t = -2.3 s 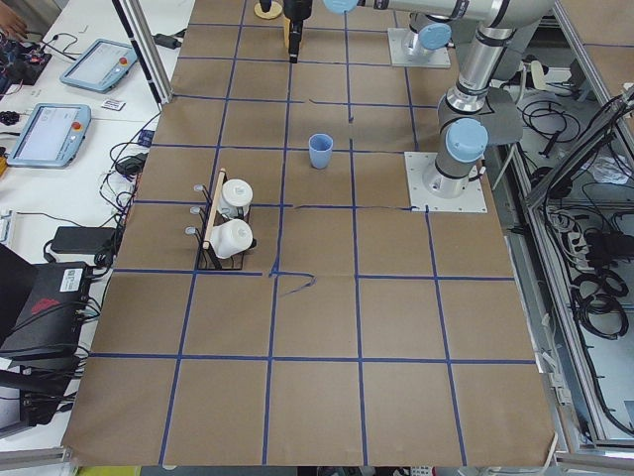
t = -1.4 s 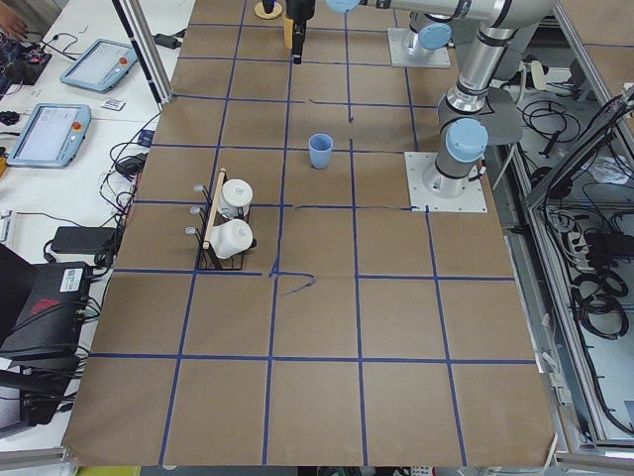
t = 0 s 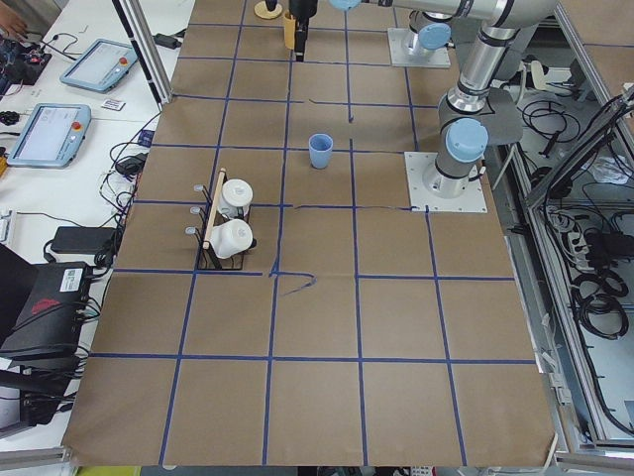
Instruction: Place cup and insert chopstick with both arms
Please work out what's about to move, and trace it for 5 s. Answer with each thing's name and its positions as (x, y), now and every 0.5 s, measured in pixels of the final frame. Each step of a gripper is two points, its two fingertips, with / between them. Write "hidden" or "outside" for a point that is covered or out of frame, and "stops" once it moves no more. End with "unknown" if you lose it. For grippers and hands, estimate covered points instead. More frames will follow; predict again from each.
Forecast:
light blue cup: (320, 151) (320, 151) (320, 151) (320, 151) (320, 151) (320, 151) (320, 151) (311, 143) (298, 131) (282, 116) (264, 99)
robot's left gripper: (301, 63)/(303, 44) (301, 62)/(303, 43) (302, 63)/(304, 43) (303, 77)/(305, 58) (314, 113)/(315, 94) (322, 138)/(324, 119) (326, 143)/(327, 129) (318, 135)/(318, 135) (299, 120)/(298, 119) (278, 95)/(278, 94) (260, 78)/(260, 78)

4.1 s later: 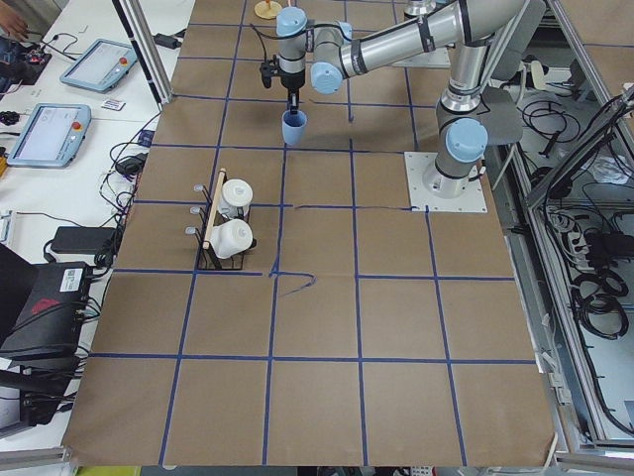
light blue cup: (294, 128) (276, 111) (259, 94) (252, 89) (249, 88) stops
pink chopstick: (291, 16) hidden hidden hidden hidden hidden (266, 14) (262, 24) (257, 38) (252, 52) (252, 59)
robot's left gripper: (293, 113)/(293, 112) (272, 88)/(272, 87) (257, 77)/(258, 77) (254, 78)/(255, 77) (245, 69)/(248, 59) (251, 52)/(254, 33) (283, 53)/(286, 34) (291, 69)/(292, 50) (298, 71)/(298, 51) stops
robot's right gripper: outside outside outside outside outside outside outside (270, 0)/outside (264, 21)/(262, 20) (262, 32)/(261, 31) (263, 43)/(261, 42)

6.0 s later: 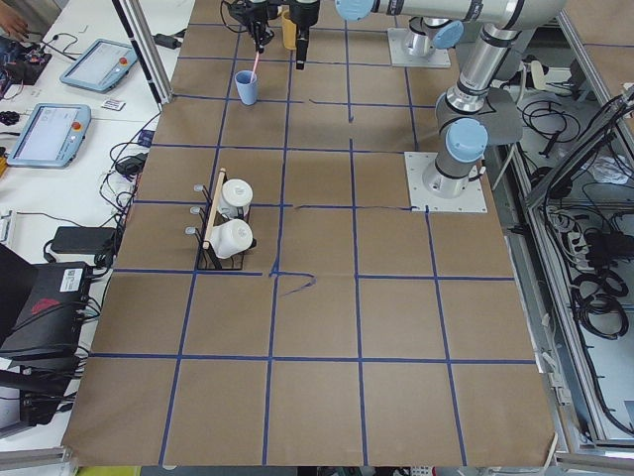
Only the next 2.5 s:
robot's right gripper: (263, 53)/(262, 52) (264, 57)/(258, 52) (261, 45)/(248, 31) outside outside outside

